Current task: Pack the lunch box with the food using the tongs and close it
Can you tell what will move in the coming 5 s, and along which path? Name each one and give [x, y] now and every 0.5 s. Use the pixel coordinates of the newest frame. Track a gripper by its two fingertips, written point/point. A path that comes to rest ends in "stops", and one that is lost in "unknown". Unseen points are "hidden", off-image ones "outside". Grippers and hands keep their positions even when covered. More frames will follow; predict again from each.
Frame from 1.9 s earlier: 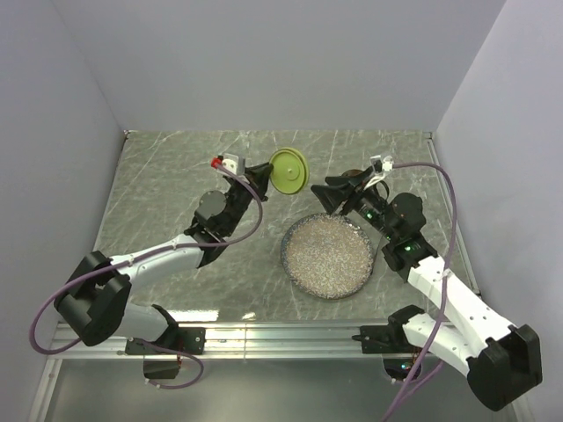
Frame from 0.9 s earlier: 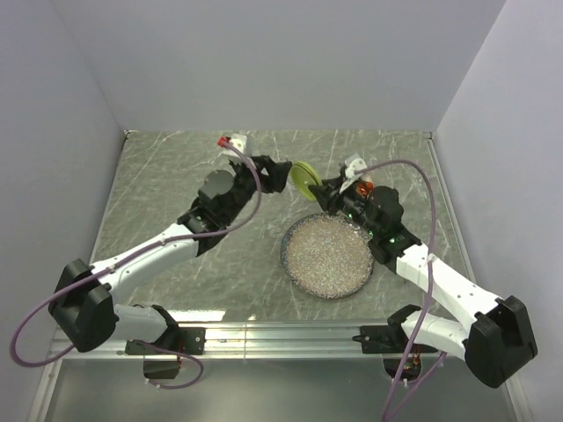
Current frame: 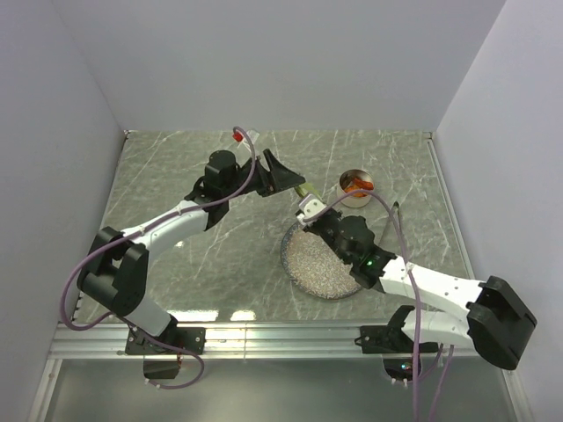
green round lid: [309, 193] [314, 189] [312, 180] [290, 169] [296, 175] [302, 181] [308, 180] [326, 175] [343, 170] [352, 173] [362, 177]
robot's left gripper: [293, 184]/[304, 179] [303, 186]/[306, 185] [303, 184]/[305, 183] [279, 173]/[281, 172] [285, 179]/[286, 179] [291, 185]/[292, 185] [293, 186]/[294, 186] [293, 182]/[298, 183] [286, 178]/[300, 177] stops
robot's right gripper: [304, 200]/[307, 196] [302, 199]/[306, 196] [309, 202]/[320, 194] [335, 183]/[356, 175] [329, 172]/[344, 166] [322, 176]/[328, 172] [321, 176]/[323, 175] [326, 168]/[326, 168] [365, 169]/[365, 169] [372, 182]/[373, 182] [380, 175]/[381, 175]

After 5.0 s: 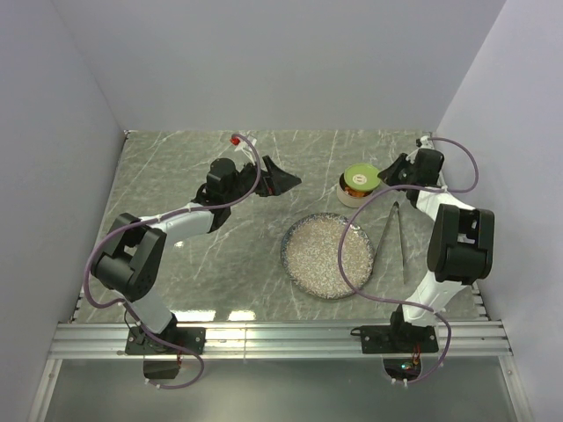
green round lid: [362, 177] [358, 180] [359, 179] [355, 178] [365, 182] [375, 202] [383, 215] stops
robot's left gripper: [285, 180]/[300, 180] [287, 177]/[303, 177] [292, 180]/[309, 180] [297, 180]/[314, 180] [297, 179]/[314, 179] [297, 178]/[314, 178] [297, 178]/[314, 178] [293, 184]/[311, 184] stops
robot's right gripper: [379, 174]/[380, 175] [377, 177]/[377, 178] [376, 181]/[376, 181] [366, 181]/[366, 181] [381, 182]/[381, 182] [397, 174]/[397, 174] [396, 185]/[399, 187] [403, 200]/[416, 208] [398, 208]/[402, 211] [397, 209]/[402, 212] [396, 210]/[396, 210]

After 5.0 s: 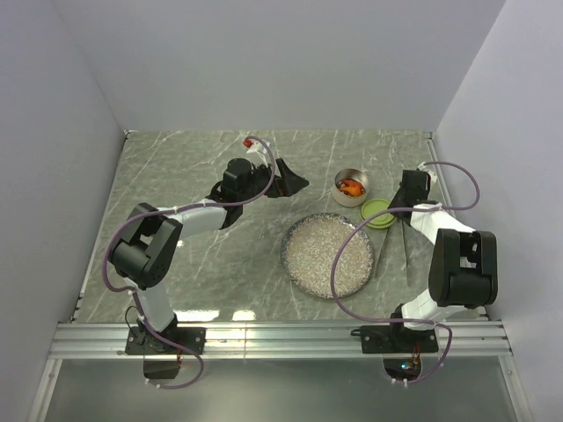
green round lid: [379, 213] [390, 210] [391, 202] [376, 203] [354, 206] [340, 204] [337, 205] [326, 199] [308, 186] [323, 195] [327, 201]
robot's left gripper: [290, 182]/[308, 182] [289, 184]/[307, 184] [298, 187]/[312, 189] [308, 198]/[320, 209] [323, 214]/[343, 236] [326, 206]/[352, 226] [330, 206]/[349, 219] [334, 206]/[339, 209] [301, 181]/[305, 183] [317, 200]/[319, 201] [319, 203]/[320, 204]
robot's right gripper: [396, 210]/[396, 210] [394, 203]/[394, 203] [403, 185]/[403, 185] [375, 197]/[375, 197] [356, 196]/[356, 196] [343, 195]/[343, 195] [338, 195]/[338, 195] [338, 192]/[342, 193] [351, 177]/[368, 179] [349, 189]/[357, 187] [344, 190]/[347, 190]

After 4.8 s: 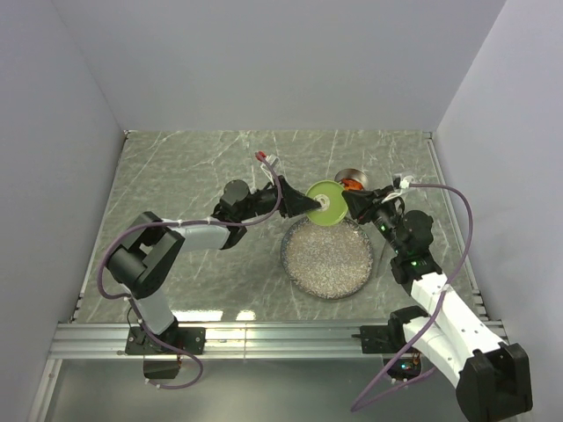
green round lid: [326, 203] [329, 195] [334, 188] [347, 183] [353, 177] stops
robot's left gripper: [319, 203]/[320, 204] [320, 200]/[321, 201] [321, 183]/[329, 186] [329, 174]/[341, 175] [327, 172]/[340, 174] [326, 177]/[339, 179] [328, 177]/[342, 180] [328, 177]/[342, 180] [328, 177]/[342, 180] [328, 177]/[342, 180] [322, 183]/[337, 186]
robot's right gripper: [344, 191]/[348, 189] [346, 191]/[346, 191] [355, 180]/[355, 180] [367, 179]/[367, 179] [373, 173]/[373, 173] [372, 179]/[372, 179] [370, 176]/[370, 176] [369, 176]/[369, 176] [366, 186]/[373, 188] [369, 181]/[376, 183] [354, 181]/[355, 181]

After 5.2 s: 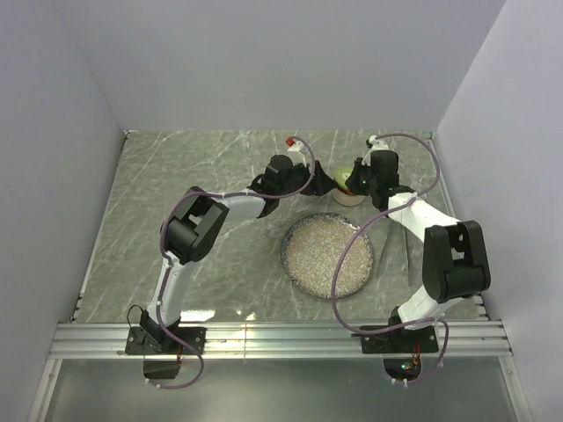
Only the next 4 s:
robot's left gripper: [322, 182]/[337, 184] [322, 180]/[337, 183] [321, 180]/[336, 183] [321, 180]/[336, 182] [317, 179]/[332, 182] [279, 163]/[300, 165] [199, 183]/[224, 178] [170, 206]/[197, 197] [166, 210]/[193, 201]
robot's right gripper: [347, 182]/[347, 182] [350, 185]/[350, 185] [353, 186]/[353, 186] [354, 185]/[357, 185] [358, 181]/[361, 182] [372, 183]/[385, 185] [384, 195]/[402, 196] [374, 198]/[392, 198] [370, 199]/[389, 197]

